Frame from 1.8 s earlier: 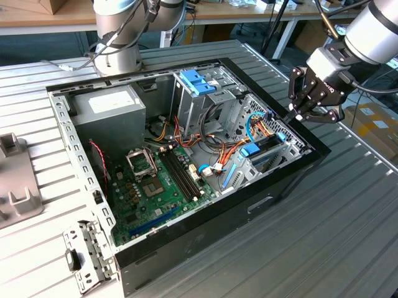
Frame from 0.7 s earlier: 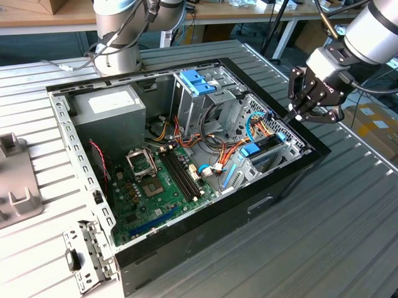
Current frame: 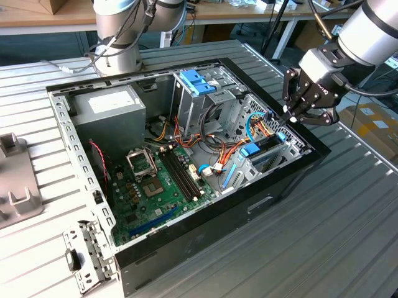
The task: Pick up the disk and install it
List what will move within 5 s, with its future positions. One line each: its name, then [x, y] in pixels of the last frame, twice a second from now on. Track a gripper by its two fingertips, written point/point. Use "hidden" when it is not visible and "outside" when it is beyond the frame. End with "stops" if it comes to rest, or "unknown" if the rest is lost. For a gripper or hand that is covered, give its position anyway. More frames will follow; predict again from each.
gripper: [286, 121]/[286, 121] [280, 123]/[280, 123] [278, 122]/[280, 124] [275, 117]/[283, 129] [274, 115]/[285, 130] [277, 114]/[288, 129] [279, 113]/[290, 128] [281, 112]/[292, 127] [282, 112]/[292, 127] [279, 110]/[290, 125] [275, 110]/[285, 125]

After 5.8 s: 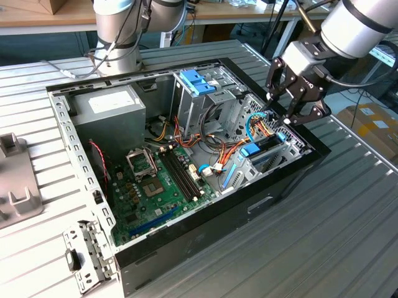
gripper: [268, 109]/[279, 124] [270, 111]/[281, 125] [272, 116]/[284, 130] [270, 116]/[283, 130] [267, 117]/[279, 131] [266, 117]/[278, 131] [266, 118]/[277, 130] [271, 123]/[273, 126] [271, 123]/[273, 126] [266, 118]/[268, 121] [264, 116]/[266, 118]

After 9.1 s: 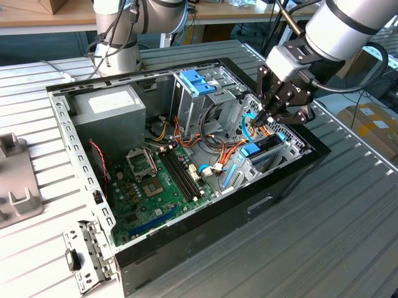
blue SATA cable: [248, 124] [250, 125] [252, 126] [253, 126] [254, 127] [255, 128] [256, 128] [257, 129] stops
gripper: [260, 120]/[262, 122] [262, 122]/[264, 124] [265, 124]/[267, 127] [267, 126]/[269, 129] [268, 128]/[270, 131] [270, 129]/[272, 132] [271, 130]/[273, 133] [273, 132]/[275, 135] [274, 133]/[276, 136] stops

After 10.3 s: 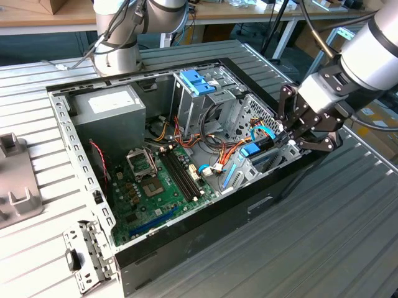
blue SATA cable: [263, 133] [263, 133] [263, 133] [260, 133] [257, 131] [256, 132] stops
gripper: [280, 140]/[282, 142] [280, 140]/[282, 143] [280, 140]/[282, 143] [276, 138]/[278, 140] [272, 135]/[274, 137] [271, 136]/[273, 139] stops

